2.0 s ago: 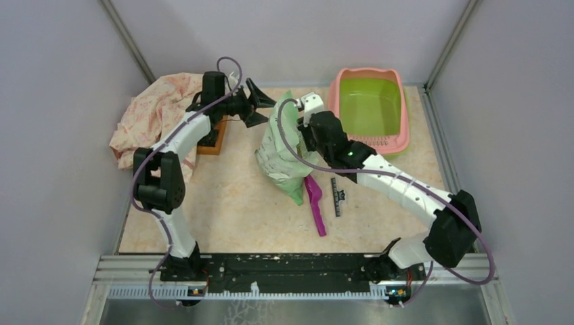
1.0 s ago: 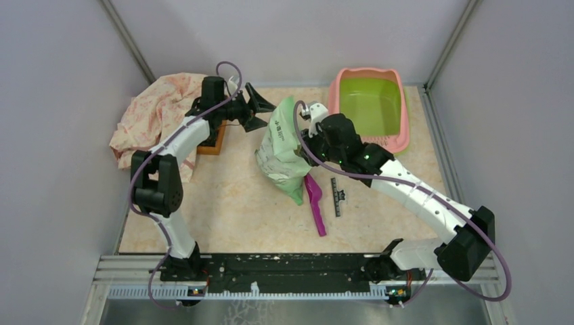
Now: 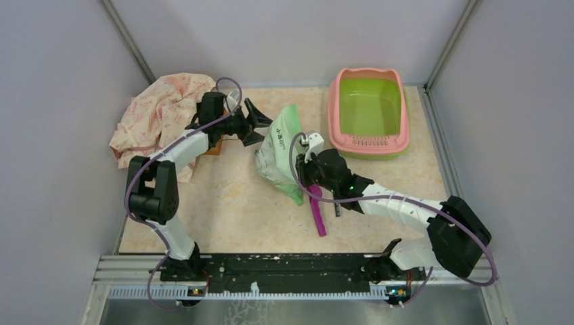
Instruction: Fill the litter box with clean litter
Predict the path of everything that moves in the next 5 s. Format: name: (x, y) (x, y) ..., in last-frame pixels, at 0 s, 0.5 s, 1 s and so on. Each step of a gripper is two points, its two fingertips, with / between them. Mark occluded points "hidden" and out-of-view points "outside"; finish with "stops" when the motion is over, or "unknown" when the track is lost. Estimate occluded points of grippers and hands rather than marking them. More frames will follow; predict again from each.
magenta scoop: (315, 203) (315, 203) (315, 203) (315, 204) (315, 204) (315, 204) (317, 202) (321, 199) (331, 200) (319, 189) (297, 177)
robot's left gripper: (267, 138)/(276, 125) (270, 145)/(280, 133) (270, 145)/(280, 133) (269, 145)/(280, 134) (267, 145)/(280, 133) (265, 144)/(277, 133) (261, 141)/(273, 130) (254, 144)/(266, 133) (254, 144)/(266, 133) (246, 137)/(258, 128) (249, 134)/(253, 137)
robot's right gripper: (290, 171)/(292, 169) (289, 179)/(292, 177) (294, 171)/(298, 168) (310, 176)/(317, 173) (317, 209)/(331, 203) (311, 212)/(324, 207) (316, 215)/(321, 213) (319, 209)/(324, 207) (331, 216)/(336, 214) (330, 197)/(336, 195) (292, 200)/(295, 198)

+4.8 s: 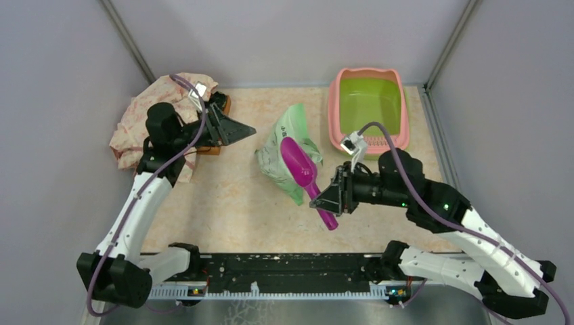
magenta scoop: (306, 178) (278, 176) (270, 175) (266, 178) (268, 169) (271, 156) (275, 148) (276, 155) stops
robot's left gripper: (248, 130)/(255, 129) (247, 140)/(250, 149) (249, 145)/(252, 152) (252, 153)/(252, 153) (253, 151)/(253, 151) (255, 134)/(255, 134) (255, 135)/(255, 135) (256, 148)/(256, 148) stops
robot's right gripper: (310, 201)/(313, 198) (281, 199)/(284, 197) (276, 197)/(279, 195) (272, 198)/(275, 196) (273, 189)/(284, 180) (315, 166)/(341, 148) (308, 177)/(324, 155) (294, 176)/(302, 163) (291, 172)/(298, 161) stops

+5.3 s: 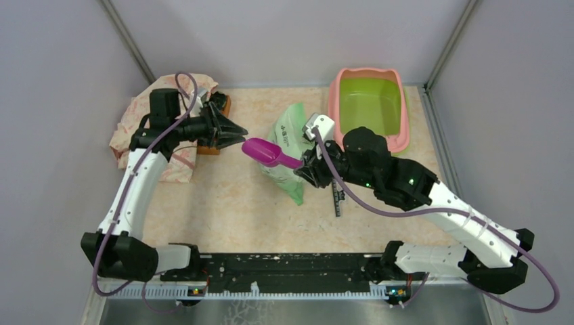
magenta scoop: (274, 157) (304, 154) (325, 161) (329, 162) (314, 159) (310, 159) (306, 158) (303, 163) (302, 163) (310, 166) (317, 168)
robot's left gripper: (245, 137)/(247, 132) (227, 119)/(234, 113) (228, 120)/(235, 115) (230, 120)/(237, 116) (230, 126)/(237, 122) (239, 133)/(247, 129) (251, 129)/(259, 126) (257, 132)/(265, 129) (257, 132)/(265, 130) (252, 126)/(260, 124) (249, 126)/(258, 124)
robot's right gripper: (295, 169)/(299, 163) (322, 155)/(328, 150) (340, 174)/(347, 171) (334, 167)/(341, 164) (318, 159)/(325, 156) (311, 154)/(317, 152) (307, 157)/(313, 154) (304, 170)/(310, 167) (302, 170)/(307, 167) (315, 176)/(320, 173) (323, 181)/(329, 178)

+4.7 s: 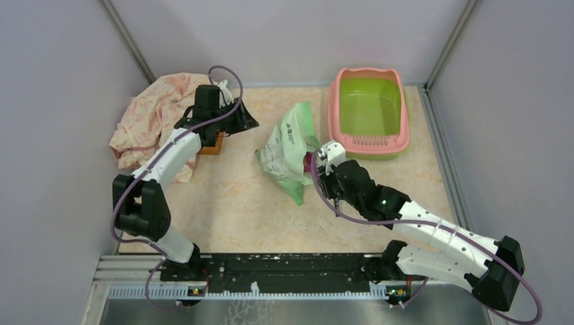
magenta scoop: (314, 168) (320, 169) (325, 166) (328, 167) (329, 167) (330, 167) (332, 166) (337, 166) (339, 163) (350, 150) (367, 130)
scoopful of beige litter: hidden (309, 160) (315, 157) (318, 158) (319, 159) (319, 159) (320, 158) (324, 159) (327, 155) (338, 139) (360, 118)
robot's right gripper: (318, 179)/(324, 176) (325, 180)/(331, 176) (333, 173)/(339, 171) (335, 177)/(341, 175) (338, 179)/(344, 176) (340, 180)/(346, 178) (343, 177)/(348, 174) (349, 178)/(355, 175) (353, 176)/(359, 173) (361, 165)/(368, 162) (364, 144)/(372, 143)

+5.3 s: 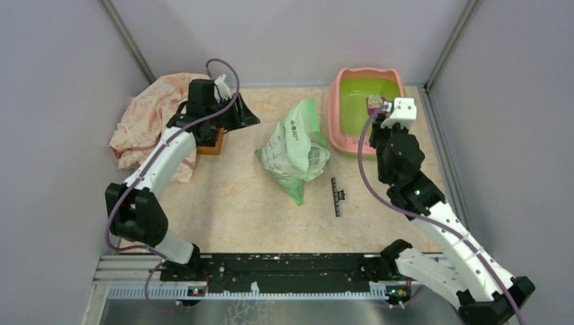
magenta scoop: (378, 115) (376, 110) (373, 111) (369, 128) (356, 140) (339, 149) (326, 154) (317, 154) (308, 155) (305, 158) (311, 168)
scoopful of beige litter: (376, 102) (366, 112) (359, 116) (358, 117) hidden hidden hidden hidden hidden (358, 117) (358, 117)
robot's left gripper: (251, 123)/(259, 121) (251, 122)/(258, 120) (250, 123)/(258, 120) (249, 122)/(257, 120) (249, 119)/(262, 115) (257, 120)/(271, 115) (254, 122)/(268, 116) (253, 127)/(267, 121) (252, 129)/(266, 124) stops
robot's right gripper: (380, 116)/(387, 117) (378, 103)/(385, 103) (373, 102)/(379, 102) (376, 127)/(382, 126) (362, 156)/(368, 153) (349, 153)/(354, 151) (332, 143)/(337, 141) (318, 144)/(323, 140) (307, 150)/(312, 147) (303, 160)/(308, 157) (304, 171)/(309, 168)

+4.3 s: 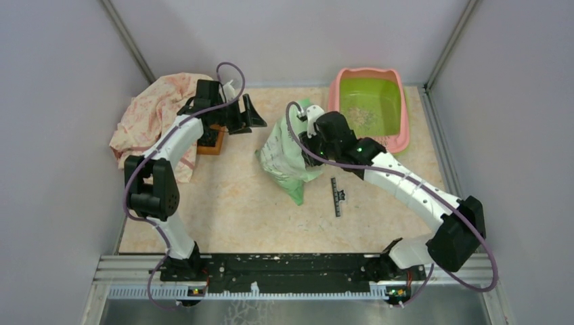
magenta scoop: (302, 155) (309, 165) (316, 172) (323, 170) (326, 170) (328, 170) (332, 169) (334, 168) (334, 169) (337, 168) (340, 167)
scoopful of beige litter: hidden hidden hidden (314, 160) (315, 161) (318, 161) (321, 160) (323, 159) (321, 161) (324, 160) (327, 158)
robot's right gripper: (302, 156)/(307, 153) (303, 168)/(308, 165) (310, 176)/(315, 173) (326, 181)/(331, 178) (333, 182)/(339, 180) (338, 183)/(344, 181) (341, 183)/(347, 181) (344, 182)/(350, 179) (344, 182)/(350, 179) (346, 183)/(352, 180) (355, 179)/(361, 176)

